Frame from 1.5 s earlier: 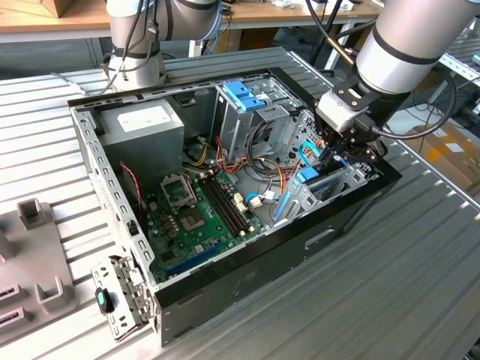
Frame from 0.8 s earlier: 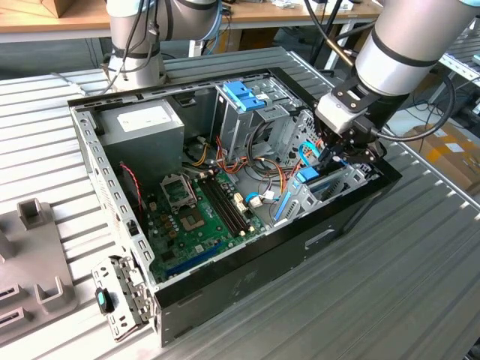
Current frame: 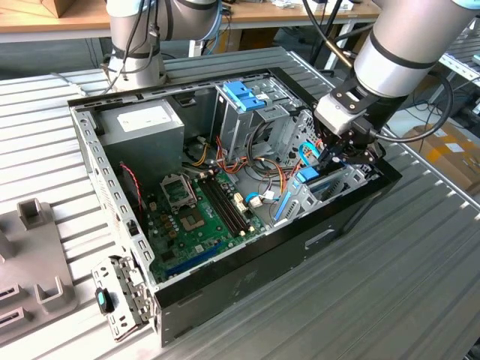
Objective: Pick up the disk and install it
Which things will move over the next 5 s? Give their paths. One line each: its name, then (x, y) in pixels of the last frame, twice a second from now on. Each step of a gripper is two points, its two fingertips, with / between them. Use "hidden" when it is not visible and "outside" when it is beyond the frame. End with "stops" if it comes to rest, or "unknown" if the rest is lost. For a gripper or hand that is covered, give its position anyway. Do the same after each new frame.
gripper: (326, 160)/(329, 162) (326, 160)/(329, 163) (326, 160)/(329, 163) (324, 157)/(332, 165) (327, 151)/(336, 160) (329, 148)/(338, 156) (325, 150)/(334, 158) (322, 151)/(331, 160) (324, 154)/(333, 162) stops

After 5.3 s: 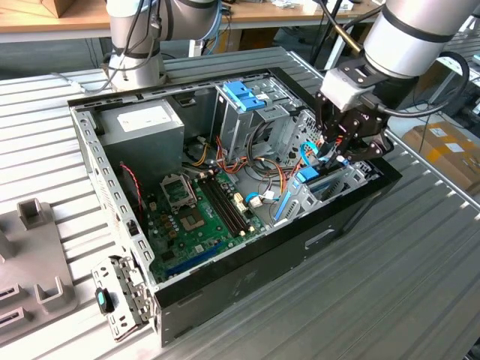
gripper: (326, 155)/(334, 164) (325, 155)/(333, 164) (325, 155)/(333, 164) (326, 155)/(333, 164) (327, 153)/(335, 162) (332, 149)/(340, 158) (334, 148)/(342, 157) (335, 147)/(343, 156) (338, 143)/(346, 151) stops

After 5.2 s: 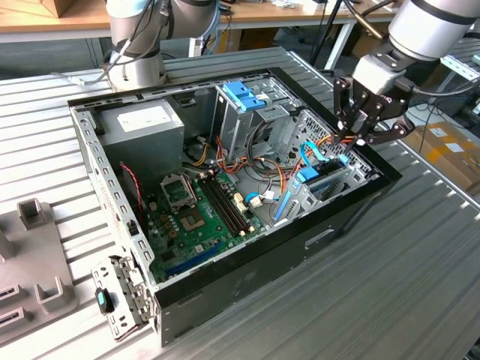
gripper: (343, 140)/(352, 148) (352, 136)/(362, 143) (354, 135)/(363, 142) (356, 133)/(365, 140) stops

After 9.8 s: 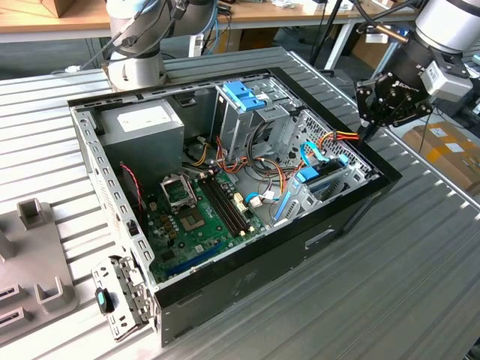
multicoloured SATA power cable: (337, 136) (335, 136) (333, 136) (331, 137) (331, 137) (330, 136) (330, 136) (329, 136) (328, 136) (324, 137) (322, 138)
gripper: (364, 133)/(367, 134) (363, 133)/(366, 134) (360, 135)/(363, 136) (359, 135)/(363, 136) (359, 135)/(363, 136) (358, 136)/(361, 137) (358, 137)/(361, 139) (358, 138)/(361, 139) (355, 139)/(359, 140) (350, 141)/(354, 142) (349, 142)/(353, 143)

